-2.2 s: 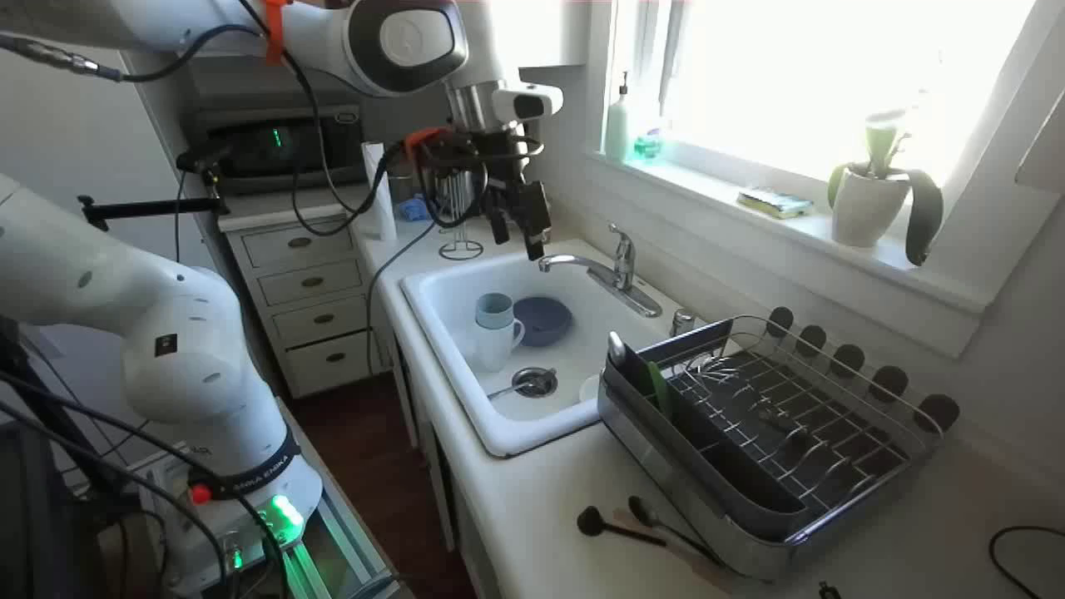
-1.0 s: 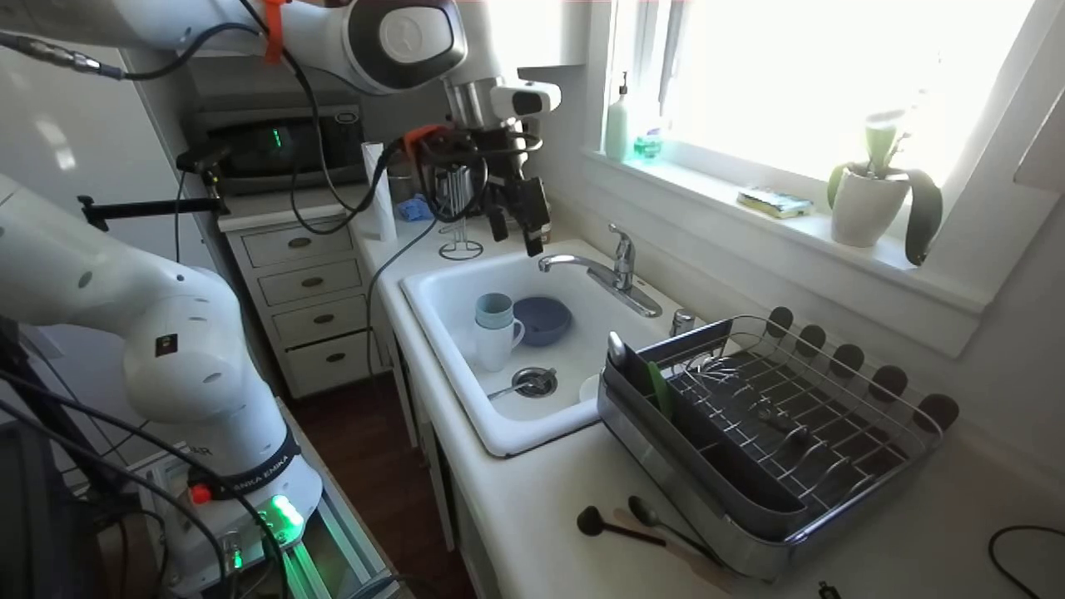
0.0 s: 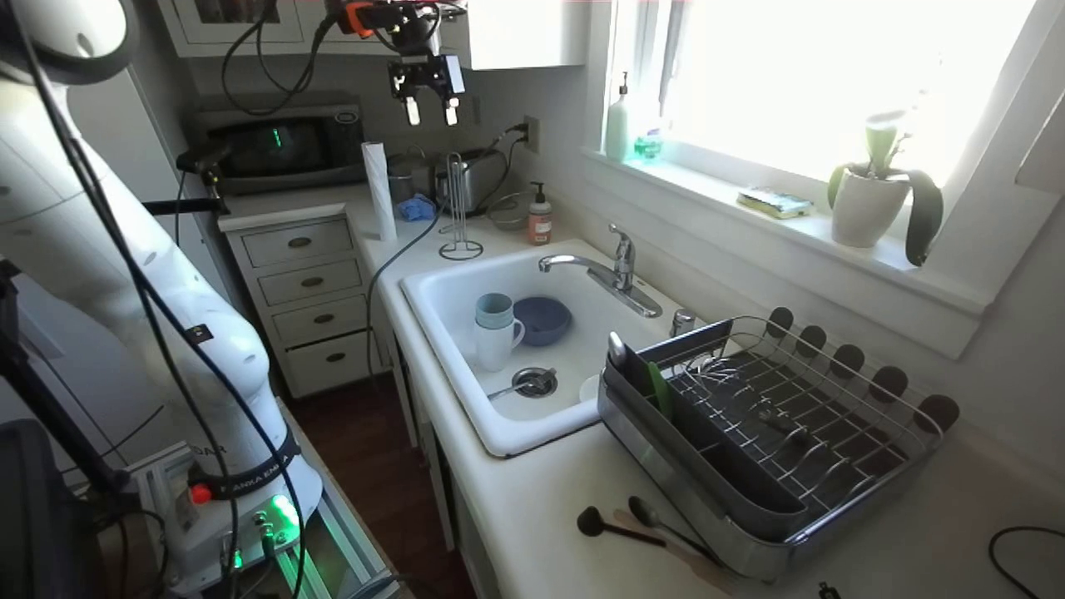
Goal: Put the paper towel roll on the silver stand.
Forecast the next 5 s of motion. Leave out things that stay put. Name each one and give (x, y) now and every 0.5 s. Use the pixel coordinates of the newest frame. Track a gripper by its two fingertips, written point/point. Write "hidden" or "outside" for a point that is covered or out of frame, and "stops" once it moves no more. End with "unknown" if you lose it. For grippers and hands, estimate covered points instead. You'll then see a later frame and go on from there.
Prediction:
gripper: (451, 123)/(418, 124) (398, 117)/(360, 117) (396, 119)/(357, 118) (397, 121)/(360, 119) (378, 144)/(348, 135) (370, 147)/(347, 134) (369, 152)/(358, 142) (377, 144)/(370, 136) (385, 150)/(377, 140) (383, 151)/(380, 147) (374, 148)/(374, 148)

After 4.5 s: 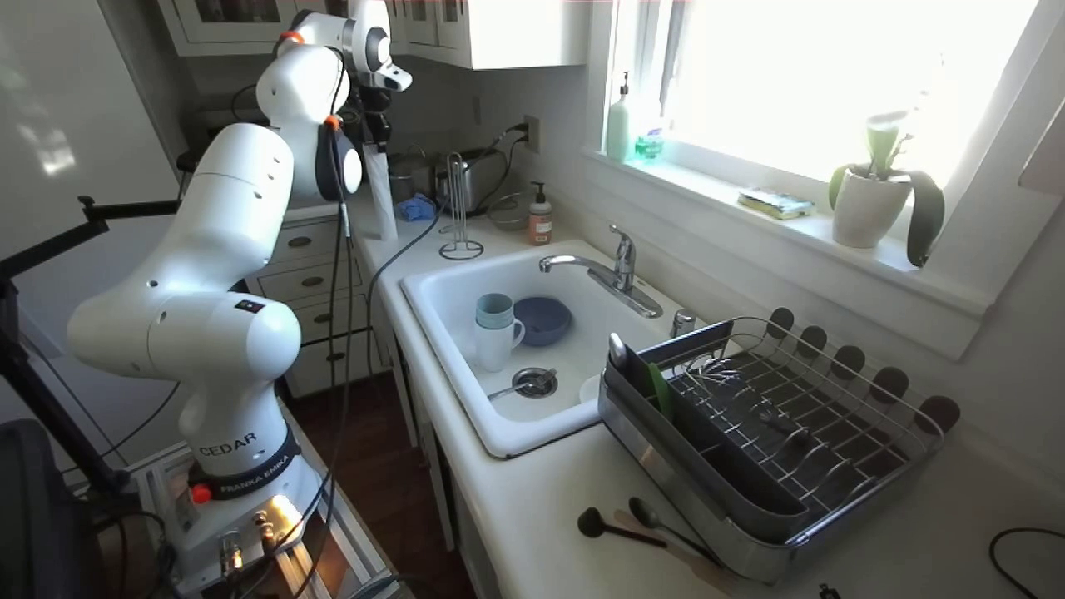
white paper towel roll: (381, 191) (366, 184) (344, 157) (325, 132) (336, 121) (384, 97) (433, 72) (441, 81) (435, 90) stops
gripper: (383, 151)/(380, 148) (372, 147)/(372, 146) (339, 107)/(339, 107) (316, 58)/(316, 58) (321, 61)/(321, 61) (377, 26)/(377, 26) (425, 11)/(425, 11) (432, 33)/(432, 33) (425, 39)/(425, 39) stops

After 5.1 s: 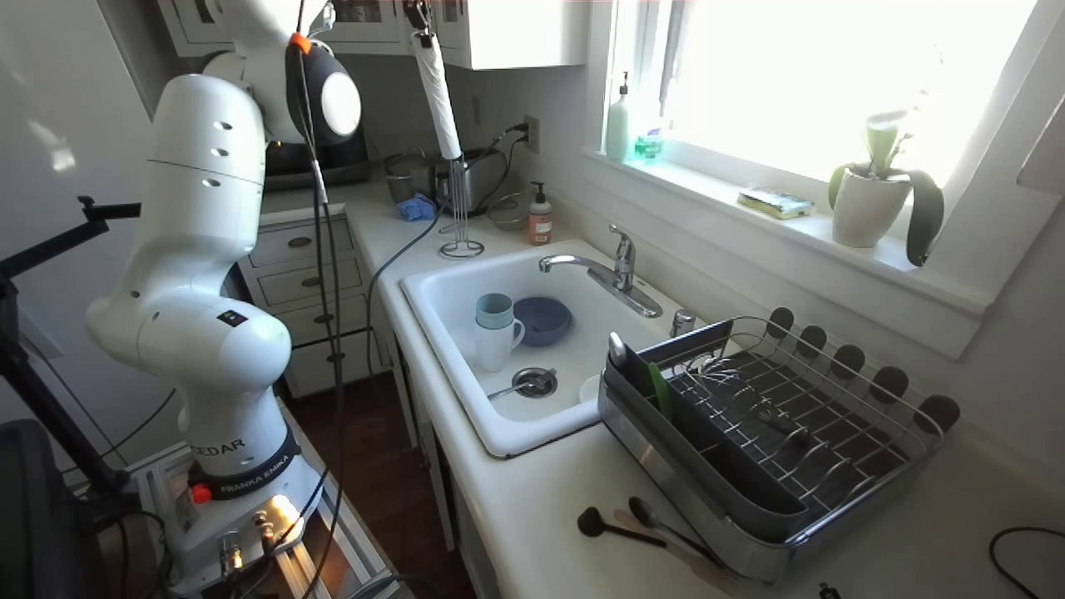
white paper towel roll: (438, 95) (441, 98) (442, 98) (436, 95) (433, 92) (434, 92) (437, 93) (441, 99) (447, 134) (453, 170) (458, 196)

